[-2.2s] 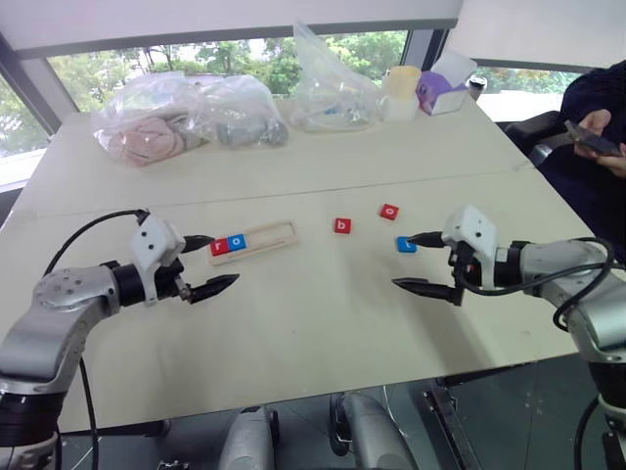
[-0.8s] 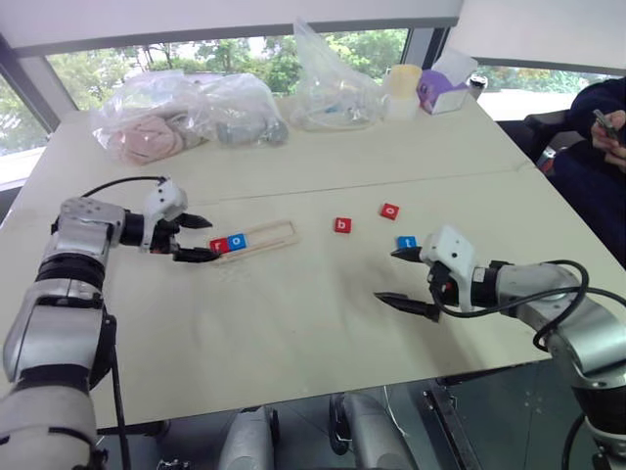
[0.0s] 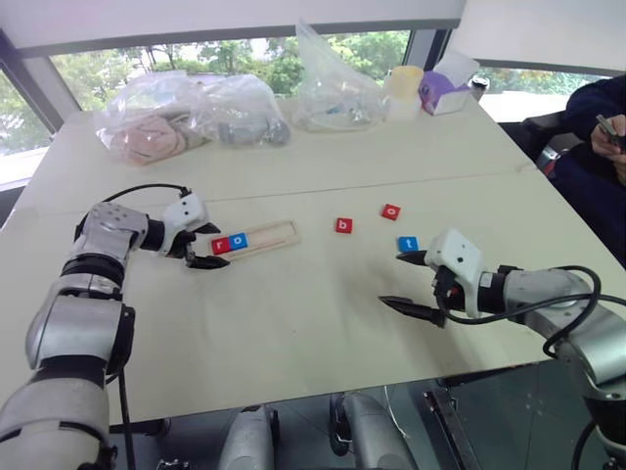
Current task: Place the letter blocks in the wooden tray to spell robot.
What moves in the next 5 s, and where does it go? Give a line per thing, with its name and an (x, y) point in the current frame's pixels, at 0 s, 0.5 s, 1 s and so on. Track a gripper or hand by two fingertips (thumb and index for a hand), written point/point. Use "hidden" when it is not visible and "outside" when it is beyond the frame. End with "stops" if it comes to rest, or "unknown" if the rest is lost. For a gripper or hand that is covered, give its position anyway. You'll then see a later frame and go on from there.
wooden tray: (253, 242) (252, 243) (256, 252) (268, 269) (290, 288) (307, 296) (313, 300) (310, 300) (307, 301) stops
red letter r block: (220, 246) (219, 246) (223, 254) (234, 268) (254, 286) (269, 295) (275, 301) (272, 301) (269, 302) stops
blue letter o block: (238, 242) (237, 243) (241, 251) (252, 267) (273, 284) (289, 293) (295, 298) (292, 298) (289, 299) stops
left gripper: (221, 231)/(231, 263) (220, 235)/(230, 264) (225, 243)/(231, 272) (238, 256)/(240, 288) (258, 272)/(261, 307) (272, 280)/(278, 316) (279, 281)/(286, 319) (279, 260)/(290, 302) (279, 240)/(294, 286) (254, 224)/(277, 267) (247, 227)/(272, 267)
right gripper: (395, 257)/(378, 298) (393, 258)/(376, 299) (384, 255)/(368, 298) (377, 255)/(361, 299) (373, 262)/(358, 306) (372, 266)/(356, 309) (373, 264)/(357, 307) (373, 252)/(354, 292) (373, 240)/(352, 278) (369, 212)/(337, 227) (360, 214)/(326, 222)
human hand on the left: (605, 124)/(619, 151) (596, 126)/(610, 154) (598, 127)/(611, 154) (602, 129)/(615, 156) (610, 133)/(621, 160) (616, 135)/(624, 162) (616, 133)/(624, 160) (612, 130)/(622, 157) (608, 127)/(619, 154) stops
human hand on the right: (618, 156)/(613, 162) (605, 159)/(606, 166) (606, 159)/(607, 167) (607, 161)/(612, 169) (611, 165)/(619, 173) (616, 166)/(622, 173) (615, 164)/(622, 172) (611, 161)/(618, 170) (606, 159)/(613, 167) stops

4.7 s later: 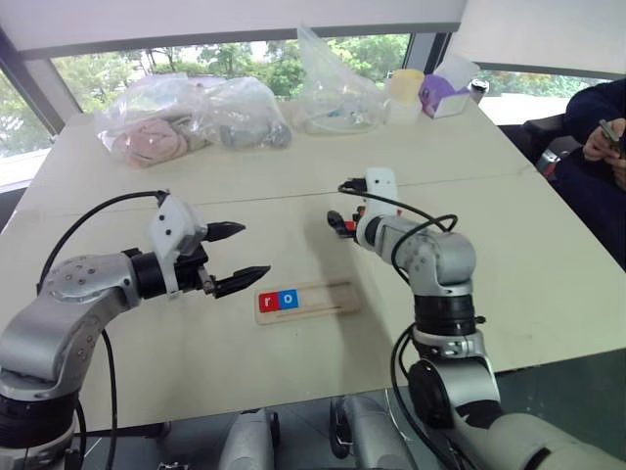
red letter r block: (268, 302) (266, 303) (259, 304) (255, 305) (257, 304) (259, 304) stops
blue letter o block: (288, 299) (286, 300) (279, 300) (275, 302) (277, 301) stops
red letter b block: (346, 228) (341, 227) hidden hidden hidden (398, 282) (399, 281) (400, 281) (402, 282) (396, 282) (364, 281)
red letter o block: (392, 214) (388, 213) (380, 212) (375, 211) (380, 211) stops
left gripper: (246, 226)/(271, 266) (248, 227)/(273, 267) (247, 224)/(273, 264) (248, 223)/(274, 262) (255, 226)/(277, 267) (260, 229)/(280, 271) (260, 228)/(281, 270) (259, 227)/(280, 270) (258, 225)/(278, 269) (256, 228)/(276, 273) (251, 243)/(269, 290)
right gripper: (364, 206)/(330, 212) (358, 219)/(324, 228) (346, 221)/(323, 228) (345, 227)/(328, 234) (378, 254)/(362, 262) (404, 275)/(389, 285) (408, 253)/(388, 279) (405, 255)/(392, 288) (399, 262)/(398, 300) (390, 267)/(395, 306) (361, 269)/(364, 298)
human hand on the left: (607, 128)/(618, 156) (603, 125)/(613, 153) (590, 120)/(600, 147) (583, 117)/(594, 143) (592, 118)/(602, 144) (601, 118)/(610, 145) (600, 118)/(610, 146) (603, 120)/(613, 148) (606, 123)/(617, 150) (604, 124)/(616, 151) (598, 122)/(610, 150)
human hand on the right: (608, 160)/(613, 168) (604, 157)/(608, 165) (604, 149)/(593, 155) (604, 145)/(584, 149) (610, 147)/(594, 151) (616, 149)/(602, 152) (616, 149)/(602, 153) (618, 151)/(606, 156) (620, 155)/(611, 160) (619, 155)/(609, 159) (617, 150)/(603, 155)

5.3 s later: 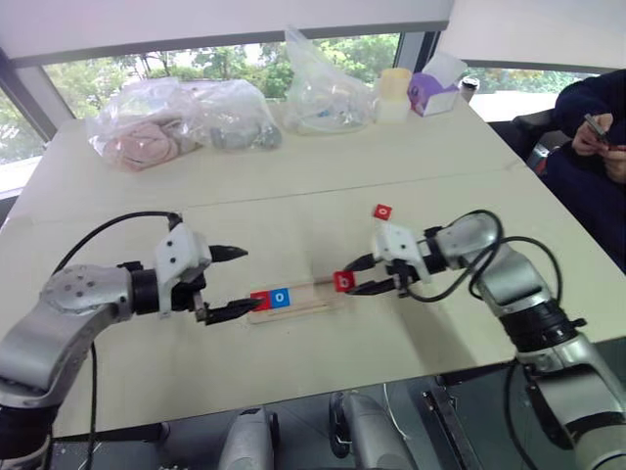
red letter b block: (344, 281) (319, 291) (304, 294) (301, 295) (300, 295) (300, 295) (299, 295) (299, 294) (299, 294) (297, 294) (293, 294)
left gripper: (248, 253)/(265, 301) (241, 258)/(255, 307) (236, 258)/(252, 307) (236, 258)/(251, 307) (239, 256)/(253, 307) (241, 253)/(256, 303) (243, 251)/(257, 300) (243, 253)/(257, 303) (246, 258)/(261, 307) (252, 259)/(266, 310) (252, 258)/(266, 308)
right gripper: (343, 270)/(345, 293) (318, 280)/(321, 302) (304, 283)/(306, 305) (300, 283)/(302, 305) (301, 268)/(304, 303) (309, 254)/(310, 297) (315, 250)/(312, 292) (321, 244)/(318, 287) (360, 214)/(345, 249) (391, 193)/(360, 211) (389, 199)/(355, 212)

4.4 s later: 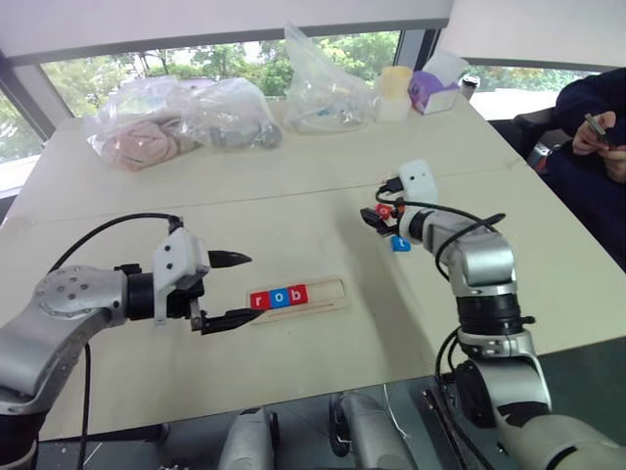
red letter o block: (383, 211) (379, 210) (375, 210) hidden (375, 225) (384, 252) (394, 279) (394, 281) (395, 281) (400, 283) (387, 282)
left gripper: (252, 259)/(266, 310) (252, 258)/(266, 309) (252, 256)/(266, 307) (253, 254)/(267, 304) (260, 255)/(275, 305) (261, 257)/(275, 307) (262, 259)/(275, 309) (263, 256)/(275, 305) (264, 251)/(275, 301) stops
right gripper: (391, 192)/(361, 211) (389, 198)/(356, 212) (386, 203)/(354, 212) (380, 204)/(360, 212) (385, 220)/(368, 229) (393, 246)/(378, 258) (401, 272)/(387, 286) (400, 265)/(390, 299) (394, 263)/(398, 308) (391, 265)/(395, 303) (381, 272)/(384, 292)
human hand on the left: (595, 120)/(607, 148) (586, 118)/(599, 145) (577, 115)/(590, 141) (571, 113)/(584, 139) (579, 115)/(592, 141) (584, 116)/(597, 142) (590, 117)/(602, 143) (590, 115)/(600, 141) (592, 116)/(601, 143) (601, 125)/(616, 161) (601, 129)/(617, 164)
human hand on the right: (616, 147)/(599, 153) (607, 144)/(590, 149) (599, 140)/(582, 146) (599, 135)/(577, 144) (609, 140)/(585, 146) (612, 141)/(589, 147) (614, 143)/(594, 148) (612, 144)/(590, 150) (613, 146)/(590, 156) (621, 151)/(602, 168) (622, 157)/(601, 171)

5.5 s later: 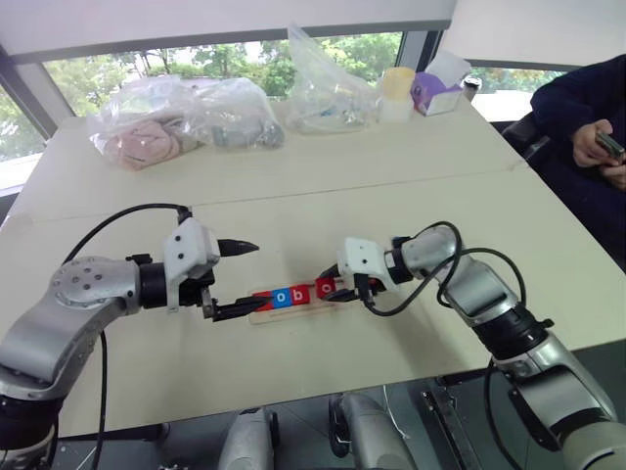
red letter o block: (326, 287) (323, 292) (319, 291) (318, 291) (321, 291) (325, 294) (327, 296) (327, 298) (326, 302) stops
left gripper: (260, 247)/(272, 298) (250, 258)/(264, 309) (250, 257)/(264, 309) (251, 256)/(264, 307) (252, 254)/(266, 305) (255, 253)/(269, 305) (257, 250)/(271, 301) (259, 250)/(272, 300) stops
right gripper: (319, 277)/(323, 299) (317, 281)/(320, 303) (314, 281)/(316, 302) (313, 280)/(316, 301) (314, 278)/(317, 302) (315, 268)/(319, 301) (320, 241)/(322, 283) (329, 240)/(328, 282) (325, 250)/(326, 292) (341, 244)/(338, 286) (366, 242)/(354, 282)
human hand on the left: (601, 129)/(617, 164) (602, 126)/(617, 162) (598, 125)/(611, 158) (595, 124)/(607, 154) (592, 124)/(607, 151) (604, 125)/(620, 155) stops

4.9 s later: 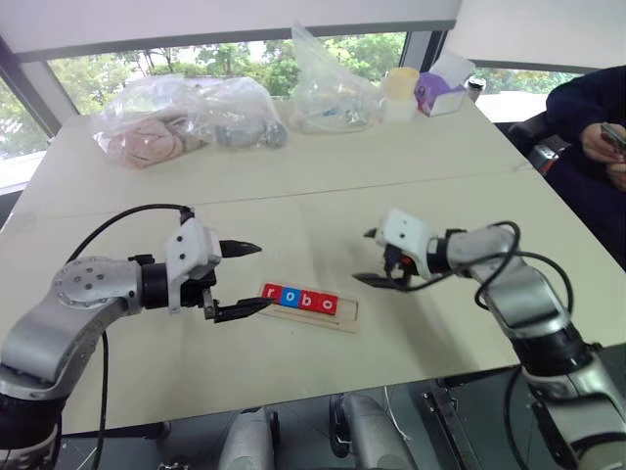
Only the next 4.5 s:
blue letter t block: hidden hidden (401, 243) (401, 244) (400, 247) (411, 278) (413, 292) stops
left gripper: (262, 249)/(275, 299) (267, 250)/(279, 300) (268, 249)/(280, 300) (268, 250)/(280, 300) (270, 251)/(283, 301) (276, 254)/(288, 304) (278, 255)/(290, 304) (278, 255)/(290, 304) (271, 254)/(282, 304) (265, 252)/(275, 302)
right gripper: (363, 235)/(352, 276) (378, 252)/(360, 288) (407, 221)/(379, 242) (411, 230)/(379, 246) (409, 240)/(387, 252) (419, 270)/(402, 282) (426, 276)/(399, 293) (434, 269)/(404, 302) (422, 269)/(416, 311) (411, 274)/(414, 317)

